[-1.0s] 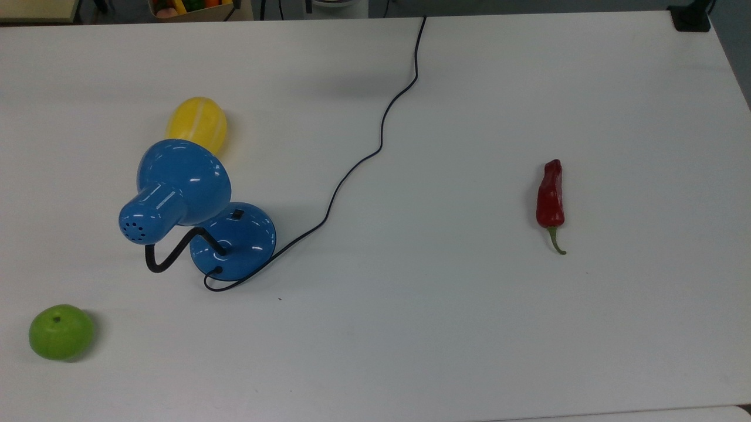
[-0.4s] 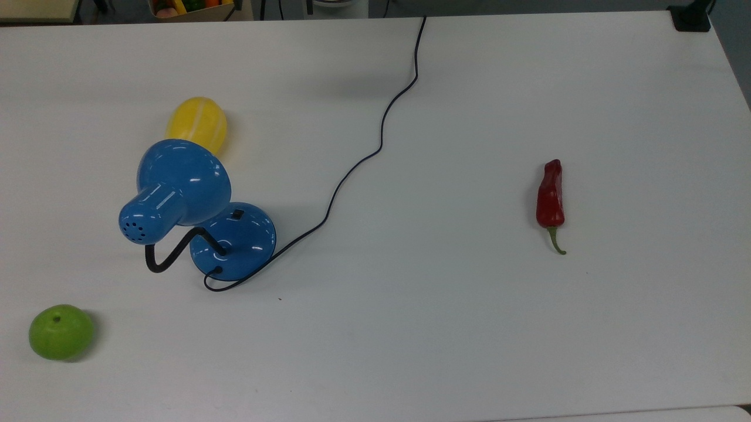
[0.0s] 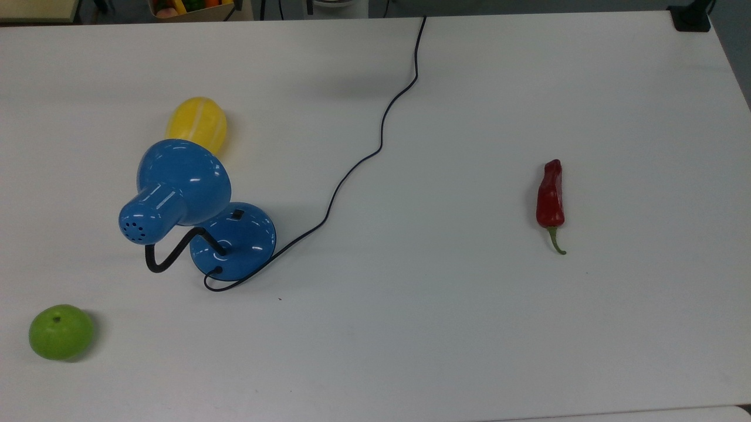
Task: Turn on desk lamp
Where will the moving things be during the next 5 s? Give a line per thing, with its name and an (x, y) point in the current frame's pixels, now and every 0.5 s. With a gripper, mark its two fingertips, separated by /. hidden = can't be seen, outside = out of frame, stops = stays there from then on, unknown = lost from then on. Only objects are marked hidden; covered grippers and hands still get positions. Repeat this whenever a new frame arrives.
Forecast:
gripper: (241, 9)/(303, 11) (253, 15)/(295, 16) (274, 19)/(275, 19) (274, 33)/(275, 33) (242, 88)/(242, 88) (236, 135)/(237, 135) (235, 173)/(236, 174) (232, 201)/(233, 201) (239, 210)/(239, 210) (239, 213)/(240, 213) (240, 222)/(240, 222)

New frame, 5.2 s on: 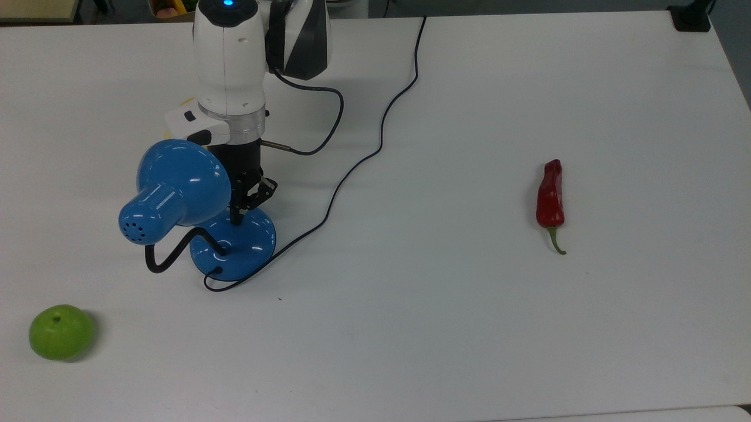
gripper: (240, 224)/(240, 224) (238, 224)/(239, 224) (238, 219)/(238, 219) (237, 218)/(238, 218) (237, 219)/(238, 219) (237, 220)/(238, 221) (235, 216)/(236, 217) (256, 165)/(256, 166) (311, 94)/(311, 94) (316, 12)/(319, 12) outside

